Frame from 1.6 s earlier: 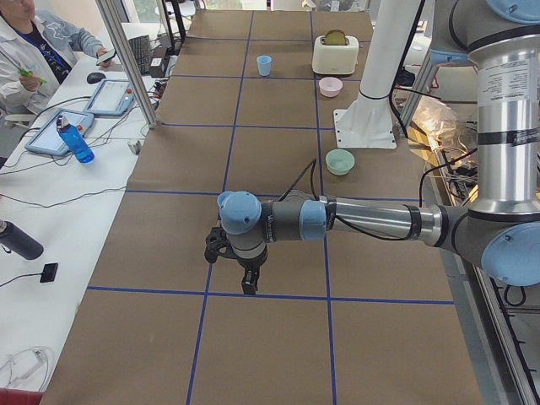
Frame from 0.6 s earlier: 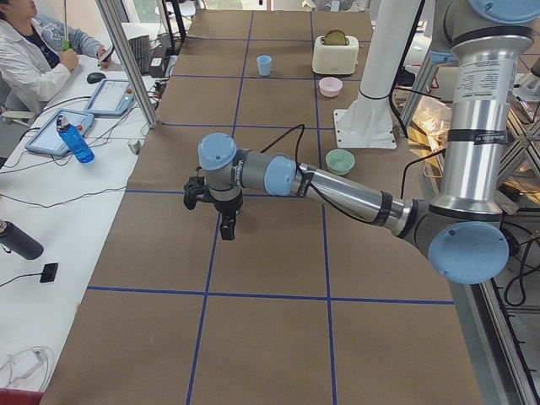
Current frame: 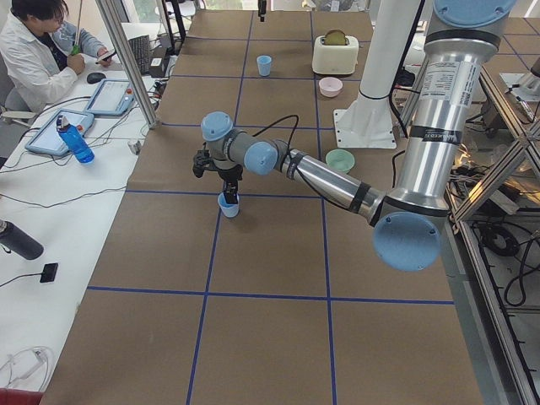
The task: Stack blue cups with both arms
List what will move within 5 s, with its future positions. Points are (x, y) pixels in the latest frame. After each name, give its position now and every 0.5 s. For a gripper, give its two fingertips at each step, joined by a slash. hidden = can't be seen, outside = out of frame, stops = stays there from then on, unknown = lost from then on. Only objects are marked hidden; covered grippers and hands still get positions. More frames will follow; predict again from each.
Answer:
light blue cup: (229, 205) (229, 205) (229, 205) (229, 205) (229, 205) (230, 203) (230, 187) (233, 161) (247, 130) (254, 125) (262, 121)
robot's left gripper: (234, 203)/(238, 181) (233, 206)/(238, 186) (231, 210)/(236, 190) (223, 214)/(228, 196) (227, 212)/(230, 199) (228, 214)/(231, 202) (229, 204)/(229, 204) (231, 170)/(231, 170) (247, 137)/(247, 136) (259, 123)/(259, 123) (270, 119)/(270, 119)
robot's right gripper: (260, 18)/(258, 13) (266, 34)/(264, 29) (262, 41)/(262, 36) (260, 47)/(260, 42) (260, 48)/(259, 43) (260, 49)/(259, 43) (260, 49)/(259, 43) (262, 54)/(261, 47) (264, 57)/(263, 51) (264, 59)/(263, 54) (264, 60)/(263, 57)

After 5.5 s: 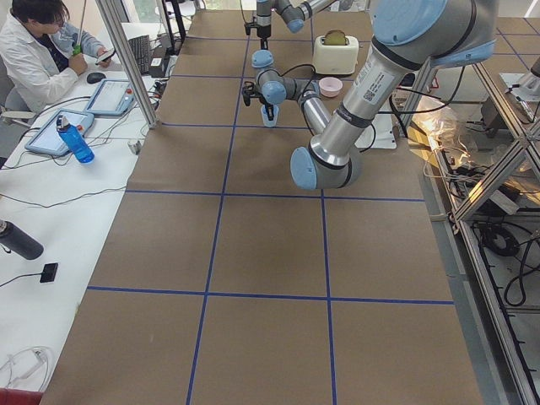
light blue cup: hidden hidden (254, 56) (253, 55) (254, 64) (258, 78) (261, 88) (264, 98) (266, 106) (267, 110) (267, 114)
robot's left gripper: (271, 120)/(270, 119) (269, 120)/(269, 120) (269, 122)/(269, 121) (267, 124)/(267, 113) (257, 124)/(257, 109) (239, 140)/(242, 123) (225, 161)/(231, 143) (222, 169)/(229, 151) stops
robot's right gripper: (264, 60)/(263, 59) (259, 57)/(259, 57) (254, 52)/(254, 52) (251, 48)/(251, 48) (253, 54)/(253, 54) (256, 72)/(256, 71) (259, 88)/(259, 88) (262, 96)/(262, 96) (264, 98)/(264, 98) stops

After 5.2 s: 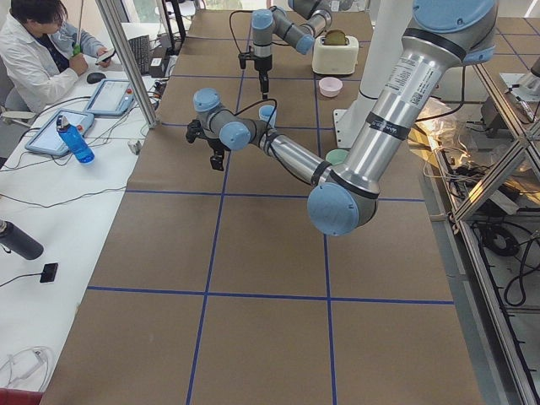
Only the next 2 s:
robot's left gripper: (221, 170)/(228, 152) (213, 173)/(221, 155) (202, 188)/(212, 168) (198, 219)/(210, 197) (210, 262)/(221, 236)
robot's right gripper: (263, 97)/(261, 90) (245, 74)/(245, 66) (231, 45)/(232, 36) (234, 24)/(237, 15) (249, 9)/(252, 1)

